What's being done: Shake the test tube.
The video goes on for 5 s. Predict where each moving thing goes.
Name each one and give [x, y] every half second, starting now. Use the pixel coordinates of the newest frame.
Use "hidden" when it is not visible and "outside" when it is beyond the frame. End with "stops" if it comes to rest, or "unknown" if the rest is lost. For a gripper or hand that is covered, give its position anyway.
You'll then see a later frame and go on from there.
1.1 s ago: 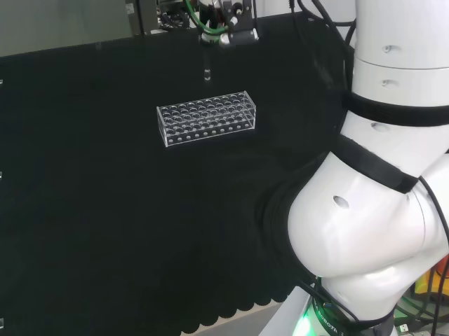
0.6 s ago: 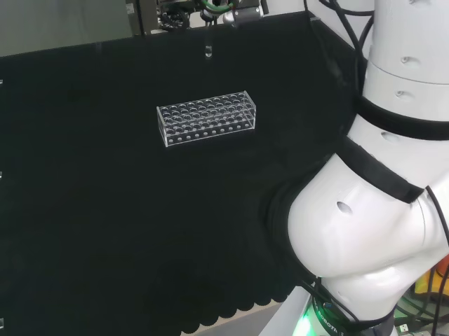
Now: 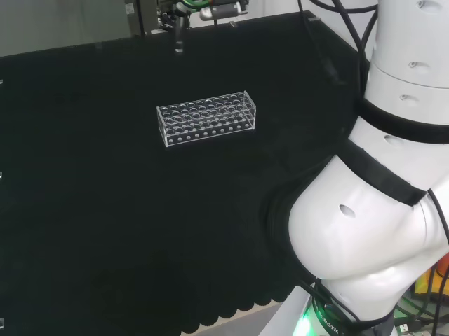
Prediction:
clear glass test tube: [180, 33] [173, 32] [211, 35] [242, 32] [230, 35] [187, 31] [184, 27] [213, 29] [243, 31] [248, 34] [237, 36]
robot's hand: [189, 8] [173, 6] [220, 14] [255, 7] [240, 12] [198, 11] [171, 0] [194, 11] [243, 15] [262, 6] [243, 14]

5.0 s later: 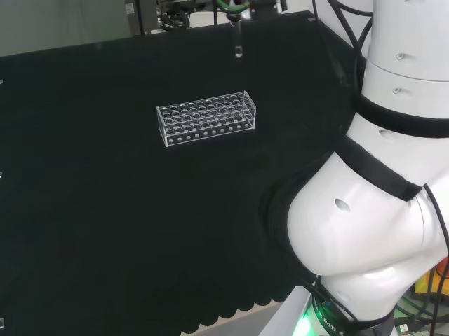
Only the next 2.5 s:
clear glass test tube: [237, 36] [197, 35] [174, 26] [197, 29] [221, 33] [244, 36]
robot's hand: [243, 14] [201, 12] [184, 3] [210, 12] [258, 13] [250, 14]

